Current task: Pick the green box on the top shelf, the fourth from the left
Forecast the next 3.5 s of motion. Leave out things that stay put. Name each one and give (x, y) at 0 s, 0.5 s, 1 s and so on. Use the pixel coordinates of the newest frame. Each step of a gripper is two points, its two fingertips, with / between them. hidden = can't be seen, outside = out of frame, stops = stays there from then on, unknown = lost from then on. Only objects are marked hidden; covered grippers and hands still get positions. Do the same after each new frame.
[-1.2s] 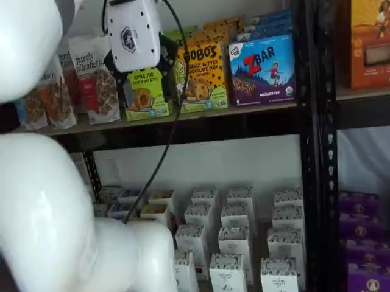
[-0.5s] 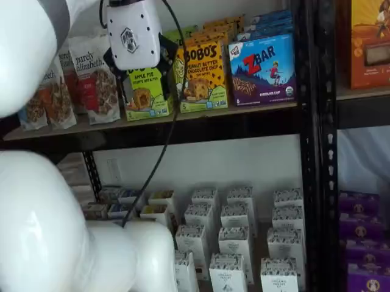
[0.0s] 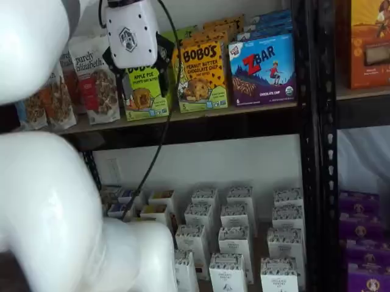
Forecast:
white gripper with black fingers: (125, 101)/(164, 96) (125, 97)/(162, 92) (124, 91)/(159, 86) (122, 84)/(156, 79) (121, 78)/(154, 74) (121, 76)/(153, 72) (121, 73)/(152, 69) (121, 72)/(152, 68)

